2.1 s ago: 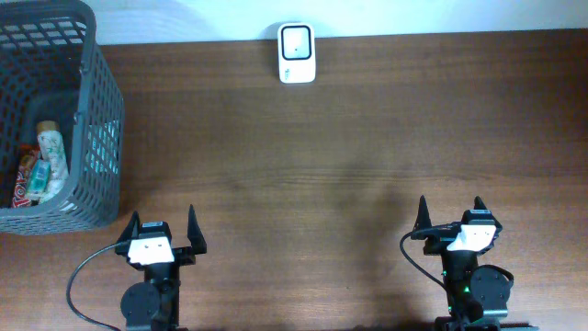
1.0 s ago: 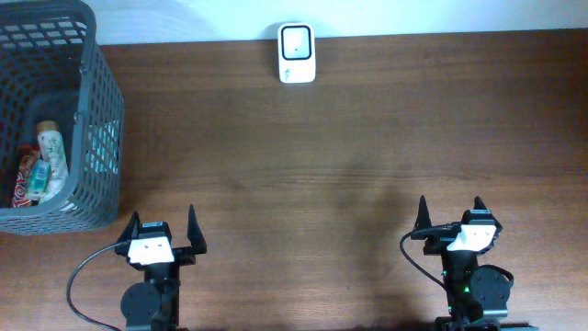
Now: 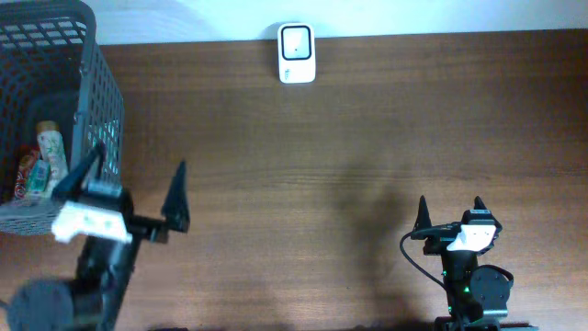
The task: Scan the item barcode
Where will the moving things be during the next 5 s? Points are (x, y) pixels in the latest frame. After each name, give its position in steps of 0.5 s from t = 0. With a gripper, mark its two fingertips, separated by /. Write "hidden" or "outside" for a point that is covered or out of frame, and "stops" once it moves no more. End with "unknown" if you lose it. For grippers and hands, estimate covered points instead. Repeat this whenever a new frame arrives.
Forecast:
white tube with gold cap: (53, 162) (53, 162) (53, 162) (53, 162) (55, 162) (75, 87) (135, 70) (219, 103) (303, 136) (320, 143) (320, 143)
robot's left gripper: (105, 138)/(179, 155) outside/(0, 39) outside (20, 141)/(52, 130) (61, 150)/(63, 149) outside (265, 12)/(267, 11) (321, 117)/(323, 117) outside outside/(1, 69) (52, 139)/(80, 125)

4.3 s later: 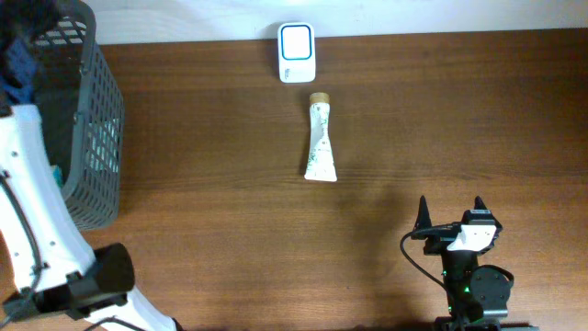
teal wipes pouch: (99, 149) (99, 148) (98, 146) (86, 135) (59, 110) (31, 85) (101, 44) (253, 90) (279, 136) (289, 154) (289, 154)
robot's left gripper: outside (22, 125)/(55, 109) (74, 153)/(96, 141) (51, 130)/(71, 114) (96, 151)/(106, 144) (32, 80)/(33, 79) (115, 12)/(116, 12) (269, 105)/(271, 105) (283, 140)/(305, 138) (74, 25)/outside outside/(33, 59)

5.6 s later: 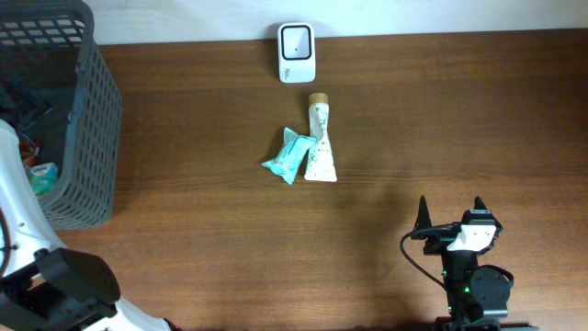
small teal tissue pack: (42, 178) (42, 178) (42, 178) (42, 178) hidden hidden hidden (250, 90) (270, 127) stops
robot's left gripper: outside/(31, 109) (4, 156)/(45, 135) (14, 183)/(61, 173) (35, 187)/(73, 178) (52, 184)/(52, 184) outside (164, 15)/(165, 15) (255, 96)/(257, 95) (283, 135)/(298, 135) (204, 24)/(230, 18) outside/(15, 41)

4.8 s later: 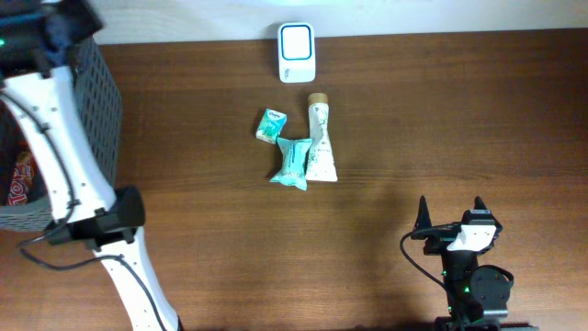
red-brown candy bar: (23, 173) (23, 173) hidden hidden (26, 145) (81, 63) (207, 71) (250, 131) (254, 142) stops
robot's left gripper: (52, 27)/(81, 9) outside/(8, 139) (9, 179)/(42, 173) (12, 190)/(40, 182) (33, 190)/(33, 190) (15, 21)/(15, 21) (236, 82)/(236, 82) (249, 153)/(262, 148) (199, 84)/(246, 68) (177, 97)/(223, 86) (107, 120)/(153, 94)

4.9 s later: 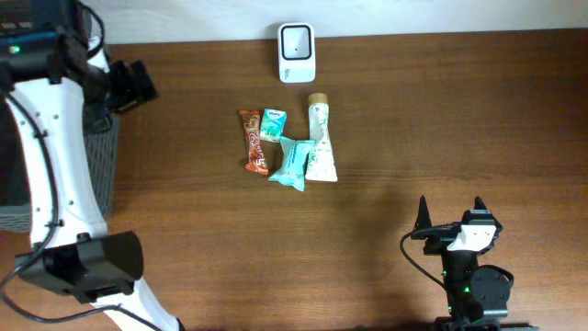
white tube with gold cap: (320, 143) (320, 143) (320, 143) (320, 143) (320, 143) (313, 104) (352, 67) (490, 86) (548, 122) (577, 154) (577, 154)
robot's right gripper: (424, 198)/(474, 198) (423, 192)/(478, 182) (436, 132)/(506, 100) (304, 86)/(329, 74) (309, 104)/(338, 103) (314, 128)/(314, 128) (295, 25)/(296, 25) (472, 39)/(472, 39) outside (449, 73)/(461, 99) (285, 145)/(315, 144)

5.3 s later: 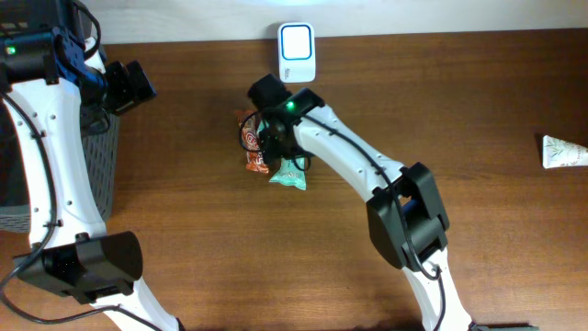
teal wipes pouch: (291, 164) (293, 163) (305, 65) (375, 61) (564, 120) hidden (568, 118) stops
small teal tissue pack: (271, 125) (271, 125) (271, 123) (271, 123) (271, 123) (271, 123) (271, 123) hidden (295, 128) (313, 139) (315, 143)
robot's right gripper: (269, 154)/(298, 149) (287, 162)/(294, 161) (304, 44)/(304, 44) (389, 30)/(389, 30) (569, 92)/outside (379, 80)/(403, 97) (245, 104)/(271, 106) (262, 123)/(274, 123) (281, 122)/(282, 122) (353, 115)/(374, 124) (316, 142)/(332, 143)

